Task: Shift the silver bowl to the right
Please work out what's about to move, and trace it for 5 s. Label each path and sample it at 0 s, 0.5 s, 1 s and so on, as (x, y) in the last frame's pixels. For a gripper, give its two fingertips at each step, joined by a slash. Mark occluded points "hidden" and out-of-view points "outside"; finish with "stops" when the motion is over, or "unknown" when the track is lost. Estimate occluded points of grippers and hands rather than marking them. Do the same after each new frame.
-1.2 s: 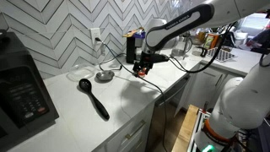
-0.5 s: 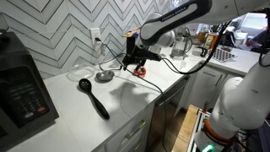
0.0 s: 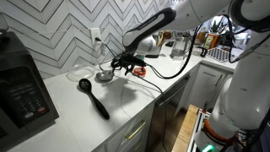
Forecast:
silver bowl: (105, 76) (104, 76) (102, 76) (97, 75) (109, 66) (125, 58) (141, 50) (156, 42) (169, 48) (171, 55) (172, 55)
gripper: (125, 75)/(113, 72) (117, 79)/(106, 76) (110, 78)/(105, 77) (106, 74)/(106, 74) (117, 64)/(117, 64) (142, 49)/(142, 49) (151, 48)/(150, 48) (162, 45)/(162, 45) (175, 51)/(175, 51) (178, 57)/(178, 57) (179, 57)/(178, 57)

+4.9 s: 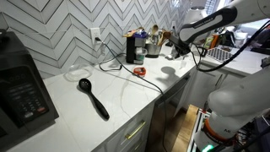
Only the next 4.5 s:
silver bowl: (171, 55) (173, 57) (170, 62) (168, 60) (165, 63) (163, 64) (162, 64) (163, 63) (165, 64) (166, 64)
gripper: (178, 57)/(178, 57) (179, 59)/(179, 59) (176, 64)/(176, 63) (174, 63)/(174, 63) (170, 65)/(170, 65) (167, 67)/(167, 67) (167, 67)/(167, 67) (167, 67)/(167, 66) (170, 66)/(170, 66) (171, 69)/(170, 66)

